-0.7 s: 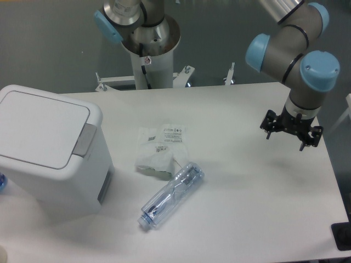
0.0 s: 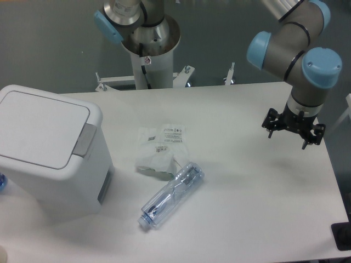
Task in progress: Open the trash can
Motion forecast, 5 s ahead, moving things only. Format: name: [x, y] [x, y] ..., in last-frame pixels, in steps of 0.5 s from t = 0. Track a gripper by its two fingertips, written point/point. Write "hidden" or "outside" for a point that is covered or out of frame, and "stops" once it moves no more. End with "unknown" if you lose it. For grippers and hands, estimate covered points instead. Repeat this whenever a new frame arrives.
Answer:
white trash can lid: [41, 129] [41, 129] [41, 129] [41, 129] [41, 129] [41, 129] [41, 129] [25, 115] [5, 96] [5, 100] [5, 100]
gripper: [303, 147]/[272, 137] [295, 144]/[262, 138] [250, 153]/[216, 147] [216, 158]/[178, 152] [172, 160]/[130, 151] [133, 148]/[91, 136] [134, 151]/[95, 140] [133, 153]/[94, 141] [133, 153]/[94, 142] [168, 152]/[128, 143] [261, 146]/[225, 140]

